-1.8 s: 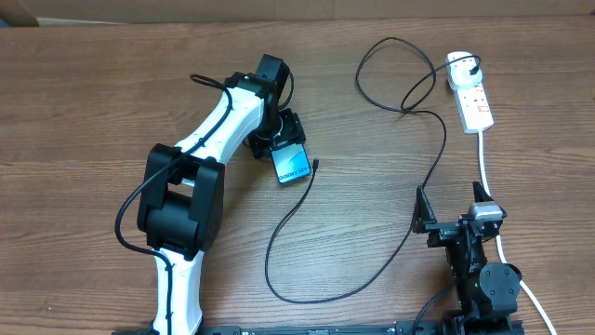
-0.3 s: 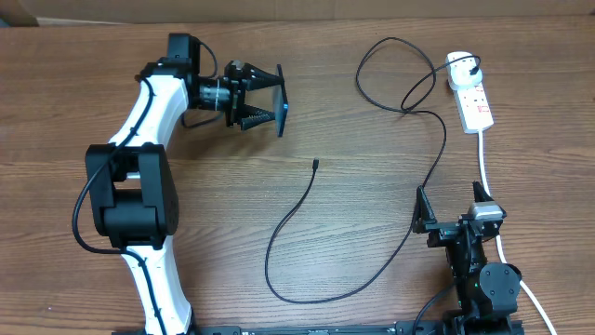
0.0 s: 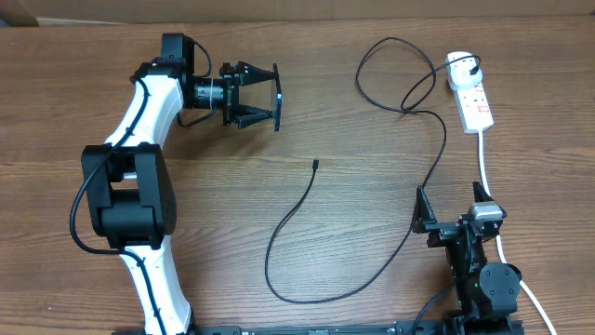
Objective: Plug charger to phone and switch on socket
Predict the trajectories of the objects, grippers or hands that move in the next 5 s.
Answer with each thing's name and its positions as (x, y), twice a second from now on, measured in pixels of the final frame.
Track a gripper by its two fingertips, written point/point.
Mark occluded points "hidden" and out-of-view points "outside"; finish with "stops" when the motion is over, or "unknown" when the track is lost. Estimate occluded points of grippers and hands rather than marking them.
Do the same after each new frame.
blue-screen smartphone: (277, 97) (276, 94) (275, 93) (275, 93) (275, 93) (275, 93) (284, 97) (294, 102) (302, 105) (308, 105) hidden
robot's left gripper: (275, 109)/(277, 80) (277, 107)/(276, 76) (277, 107)/(276, 75) (277, 107)/(276, 75) (277, 107)/(276, 75) (277, 107)/(276, 75) (285, 112)/(287, 80) (292, 114)/(295, 82) (299, 115)/(303, 83) (302, 116)/(307, 85) (306, 118)/(311, 87)
robot's right gripper: (422, 189)/(473, 183) (422, 189)/(473, 183) (384, 215)/(424, 184) (384, 237)/(416, 192) (386, 190)/(425, 166) (355, 173)/(371, 149) (325, 152)/(367, 143) (309, 124)/(354, 119) (293, 131)/(341, 125) (277, 119)/(321, 113) (299, 112)/(339, 113)

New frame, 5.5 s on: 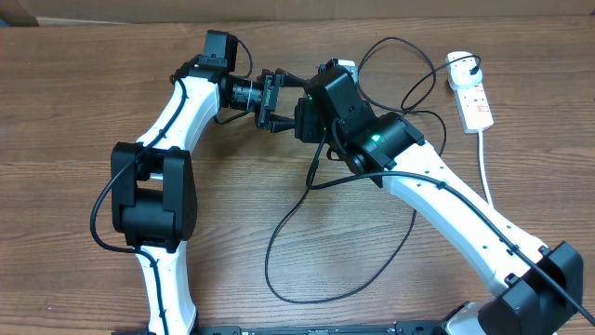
robot's left gripper: (308, 120)/(314, 89) (307, 120)/(314, 90) (307, 120)/(314, 90) (308, 121)/(315, 91) (309, 122)/(316, 91) (309, 122)/(316, 91) (309, 122)/(317, 91) (309, 122)/(317, 91) (309, 122)/(317, 90) (311, 121)/(322, 81) (294, 113)/(307, 75)
robot's right gripper: (301, 112)/(331, 113) (304, 117)/(324, 118) (304, 114)/(320, 114) (305, 114)/(319, 114) (307, 114)/(318, 114) (309, 114)/(317, 114) (310, 115)/(317, 115) (312, 115)/(317, 116) (315, 117)/(318, 117) (319, 118)/(319, 118) (325, 116)/(325, 116)

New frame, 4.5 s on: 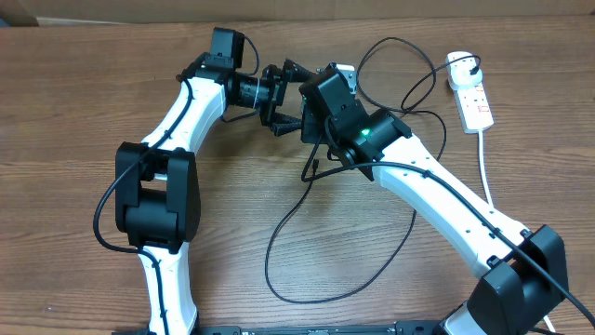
blue-screen smartphone: hidden hidden hidden hidden (363, 61) (364, 62) (361, 62) (356, 61) (345, 57) (330, 57) (316, 61)
robot's left gripper: (311, 121)/(322, 81) (294, 113)/(307, 75) (280, 90)/(288, 59) (238, 86)/(270, 66) (185, 141)/(235, 121) (192, 154)/(239, 135) (150, 200)/(203, 182) (174, 138)/(214, 120) (247, 84)/(257, 55) (275, 92)/(269, 54) (293, 88)/(279, 52)
robot's right gripper: (319, 118)/(319, 118) (325, 116)/(325, 116) (348, 98)/(348, 98) (391, 85)/(391, 85) (369, 72)/(369, 72) (368, 73)/(369, 73) (368, 69)/(368, 69) (361, 71)/(361, 71) (353, 71)/(353, 71) (341, 68)/(341, 68) (321, 72)/(321, 72)

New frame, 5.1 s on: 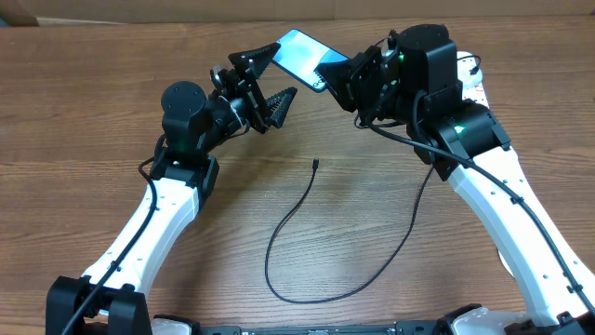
blue-screen smartphone: (313, 62) (309, 66) (301, 70) (299, 70) (297, 71) (297, 71) (297, 72) (296, 72) (295, 73) (294, 74) (281, 73)
robot's left gripper: (294, 86)/(280, 50) (295, 82)/(281, 49) (300, 89)/(291, 59) (301, 88)/(295, 67) (301, 87)/(297, 71) (300, 83)/(297, 73) (298, 80)/(297, 74) (298, 79)/(296, 72) (296, 76)/(296, 73) (296, 75)/(296, 75) (288, 75)/(288, 75)
robot's right gripper: (321, 73)/(321, 73) (316, 77)/(316, 77) (314, 81)/(314, 82) (313, 82)/(313, 82) (313, 82)/(313, 82) (313, 82)/(313, 82) (313, 83)/(313, 83) (312, 83)/(313, 83) (312, 84)/(312, 84) (310, 79)/(313, 87) (301, 71)/(325, 102)

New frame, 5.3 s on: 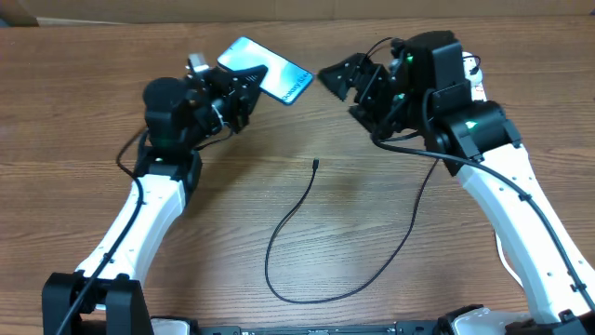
blue-screen smartphone: (265, 71) (248, 56) (231, 41) (199, 9) (180, 49) (182, 93) (189, 109) stops
robot's left gripper: (264, 72)/(264, 72) (272, 84)/(272, 84) (248, 60)/(248, 60) outside (168, 41)/(168, 41) (187, 101)/(187, 101) (191, 112)/(192, 112) stops
robot's right gripper: (325, 79)/(354, 108) (358, 106)/(399, 130) (356, 114)/(396, 136) (358, 112)/(399, 134) (356, 107)/(397, 130) (329, 132)/(369, 150) (315, 147)/(353, 162) (314, 160)/(338, 169) (313, 168)/(330, 175) (313, 170)/(327, 176) (313, 171)/(323, 175)

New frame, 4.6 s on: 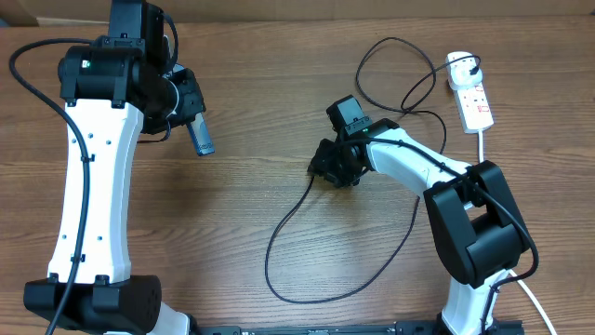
blue-screen smartphone: (190, 108) (190, 108) (190, 108) (190, 108) (190, 108) (190, 108) (190, 108) (192, 107) (209, 98) (237, 85) (255, 78)
robot's left gripper: (192, 112)/(192, 112) (192, 112)/(192, 112) (192, 111)/(192, 111) (192, 111)/(192, 111) (192, 111)/(192, 111) (192, 111)/(192, 111) (192, 111)/(192, 111) (192, 111)/(192, 111) (209, 98)/(210, 97) (243, 84)/(243, 84) (263, 76)/(263, 76)
robot's right gripper: (312, 170)/(325, 176) (313, 171)/(322, 175) (311, 172)/(318, 176) (311, 172)/(317, 175) (312, 172)/(317, 174) (314, 173)/(316, 173) (314, 173)/(314, 173) (310, 171)/(310, 171) (299, 171)/(299, 171) (291, 173)/(291, 173) (284, 177)/(284, 177)

